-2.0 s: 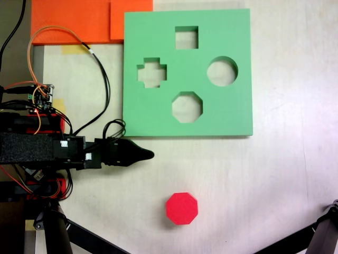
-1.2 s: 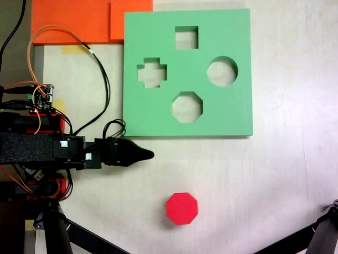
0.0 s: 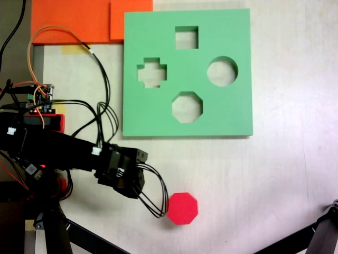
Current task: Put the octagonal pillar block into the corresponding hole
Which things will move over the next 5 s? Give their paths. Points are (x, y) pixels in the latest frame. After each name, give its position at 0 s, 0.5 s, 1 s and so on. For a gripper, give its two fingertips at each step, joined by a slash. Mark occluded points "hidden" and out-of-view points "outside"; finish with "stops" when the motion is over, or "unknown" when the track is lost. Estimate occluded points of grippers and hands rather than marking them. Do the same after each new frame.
red octagonal pillar block: (182, 208) (182, 208) (182, 208) (182, 208) hidden (182, 208) (182, 207) (176, 198) (178, 168) (181, 123) (183, 102)
black robot gripper: (137, 170)/(133, 196) (168, 198)/(163, 242) (178, 199)/(173, 246) (181, 196)/(176, 242) (184, 193)/(180, 237) (183, 193)/(180, 237) (183, 194)/(180, 226) (177, 184)/(173, 215) (178, 153)/(174, 184) (179, 107)/(176, 138) (182, 87)/(178, 117)

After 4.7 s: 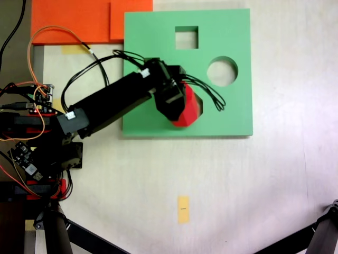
black robot gripper: (180, 89)/(176, 119) (183, 85)/(180, 116) (185, 85)/(182, 115) (185, 85)/(182, 115) (185, 85)/(182, 118) (185, 85)/(181, 123) (186, 88)/(183, 130) (172, 91)/(177, 132) (157, 109)/(167, 137) (164, 159)/(166, 159) (158, 161)/(160, 161)

